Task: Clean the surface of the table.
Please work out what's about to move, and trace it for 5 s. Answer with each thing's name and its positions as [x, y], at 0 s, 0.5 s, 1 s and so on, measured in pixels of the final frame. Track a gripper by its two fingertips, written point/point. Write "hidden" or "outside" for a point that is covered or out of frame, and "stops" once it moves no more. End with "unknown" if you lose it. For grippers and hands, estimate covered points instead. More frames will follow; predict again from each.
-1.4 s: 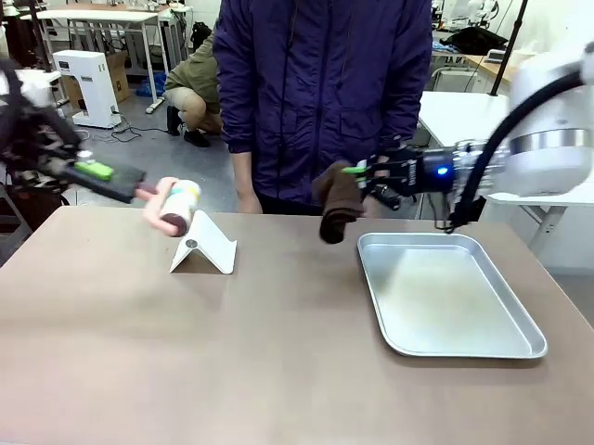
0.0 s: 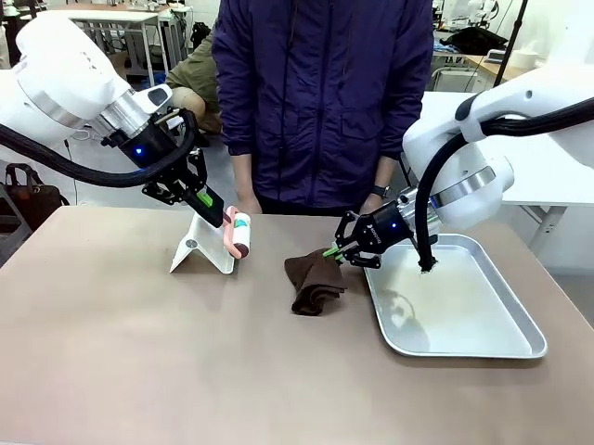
pink lint roller with black handle: [223, 223] [220, 225] [220, 225] [214, 227] [213, 231] stops
robot's left gripper: [211, 206]/[203, 210] [210, 209]/[202, 213] [210, 209]/[202, 213] [205, 210]/[197, 214] [203, 216]/[195, 221] [204, 216]/[196, 220] [211, 206]/[181, 222] [206, 209]/[177, 222] [206, 201]/[170, 218] [202, 195]/[166, 213] [189, 177]/[156, 200]
robot's right gripper: [326, 261]/[324, 257] [330, 262]/[328, 259] [330, 262]/[328, 259] [330, 269]/[328, 266] [328, 278]/[326, 274] [327, 277]/[325, 274] [328, 280]/[323, 272] [330, 285]/[319, 265] [334, 287]/[315, 254] [339, 279]/[318, 242] [362, 250]/[342, 210]

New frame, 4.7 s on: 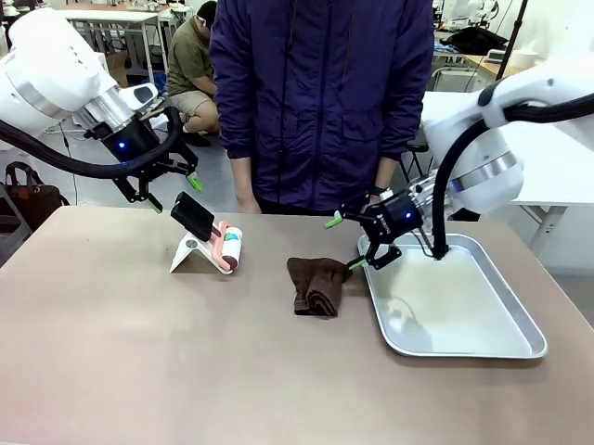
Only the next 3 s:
robot's left gripper: [200, 191]/[164, 210] [173, 163]/[145, 192] [130, 165]/[120, 205] [73, 160]/[85, 204] [67, 166]/[80, 209] stops
robot's right gripper: [347, 264]/[326, 227] [379, 249]/[362, 207] [432, 263]/[434, 218] [477, 246]/[490, 199] [480, 240]/[495, 194] stops

